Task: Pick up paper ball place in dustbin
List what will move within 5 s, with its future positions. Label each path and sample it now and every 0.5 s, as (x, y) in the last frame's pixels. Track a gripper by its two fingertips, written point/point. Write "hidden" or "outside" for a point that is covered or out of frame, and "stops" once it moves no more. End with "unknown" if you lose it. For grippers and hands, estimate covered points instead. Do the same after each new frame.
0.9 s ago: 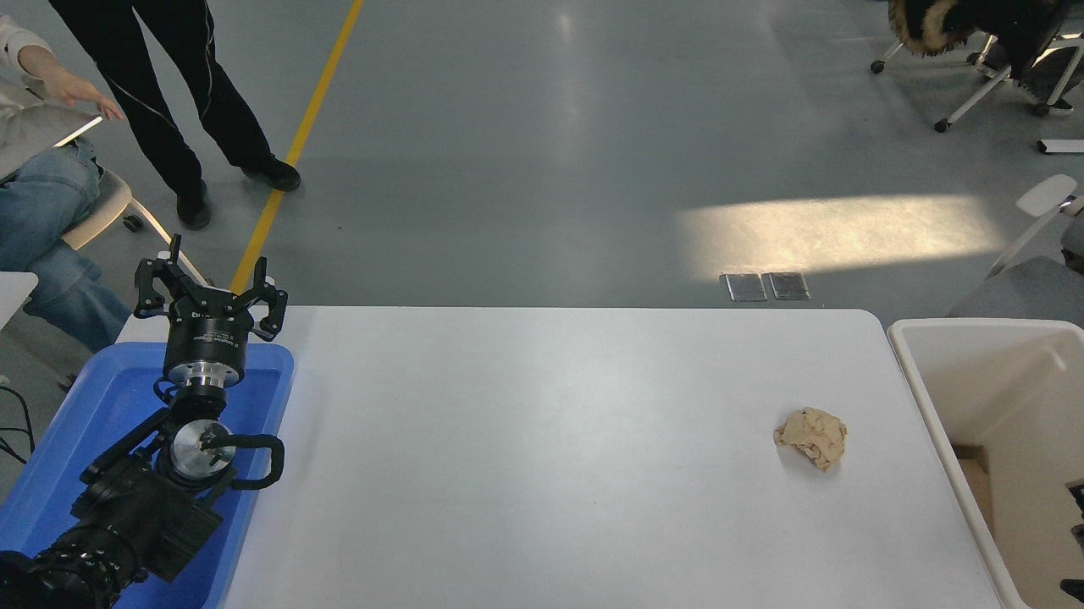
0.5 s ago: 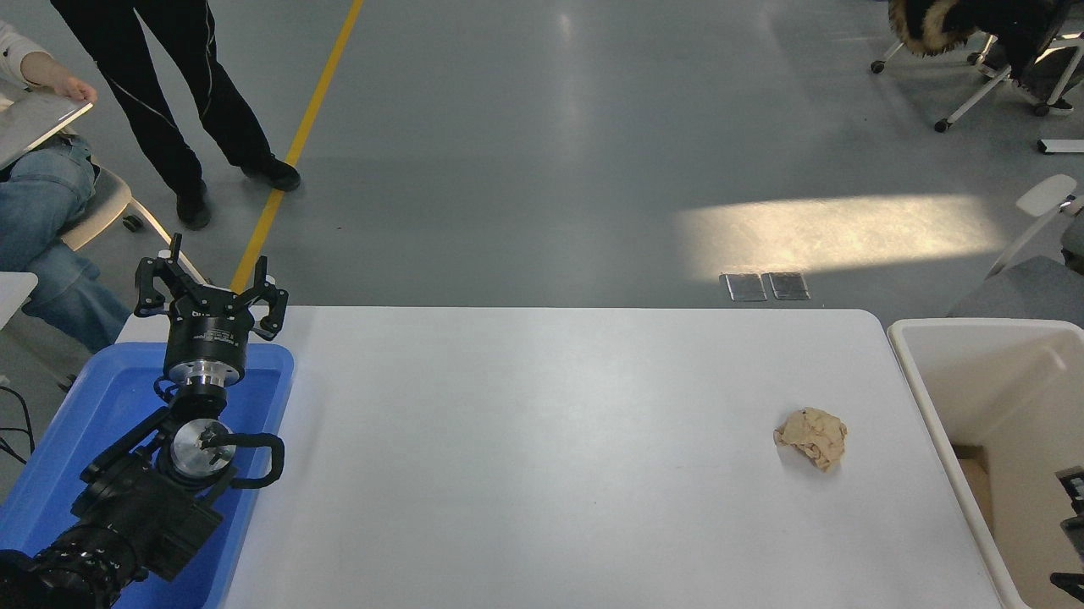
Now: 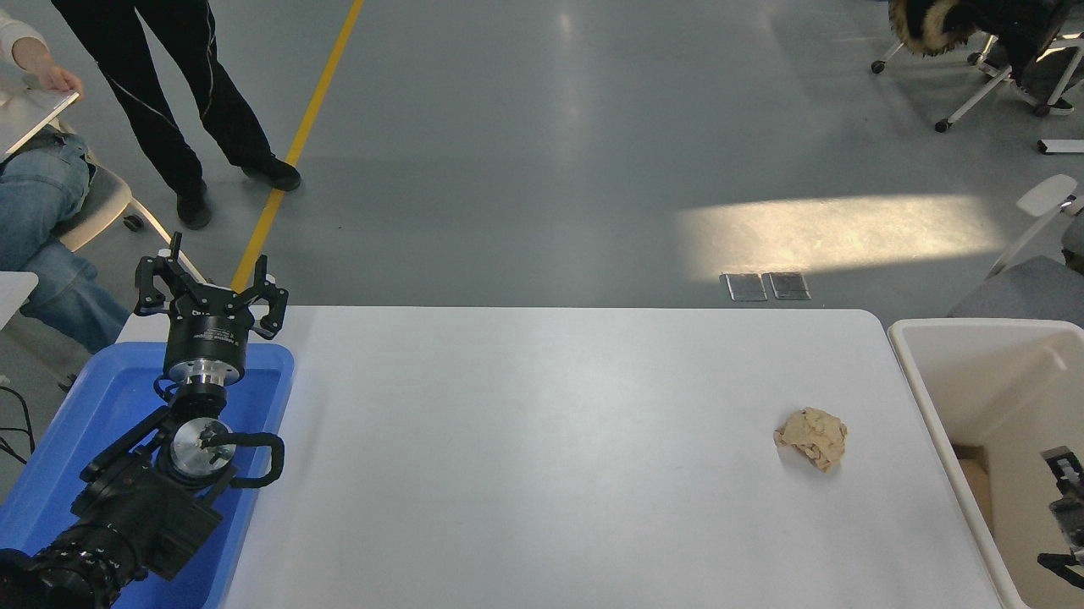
robot's right gripper: (1068, 470)/outside (978, 379)/(1023, 434) (893, 334)/(959, 374) (818, 321)/(900, 353) (797, 310)/(891, 337) (812, 346)/(900, 374) (826, 381)/(902, 409) (782, 410)/(847, 436) (781, 420)/(839, 437) (811, 440)/(811, 440) (837, 417)/(837, 417)

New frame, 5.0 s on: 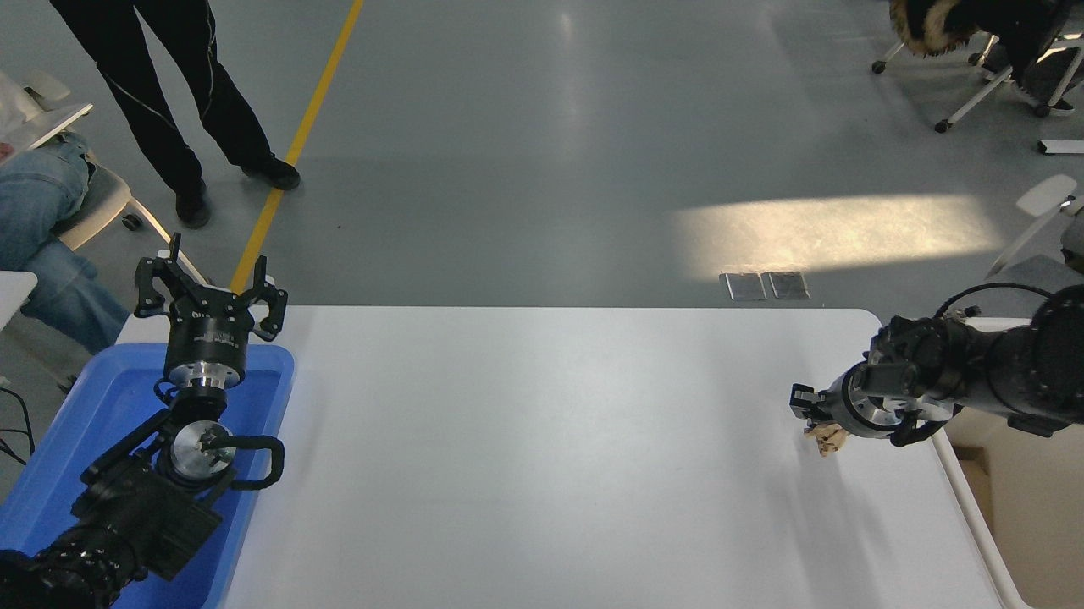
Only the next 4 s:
crumpled brown paper ball: (827, 425) (834, 379) (838, 341) (915, 353) (976, 376) (1015, 400) hidden hidden hidden
robot's right gripper: (837, 418)/(837, 418) (835, 382)/(835, 382) (826, 323)/(826, 323) (909, 351)/(909, 351) (977, 379)/(977, 379) (1018, 390)/(1073, 424) (1025, 402)/outside (1020, 395)/outside (992, 369)/(1065, 415)

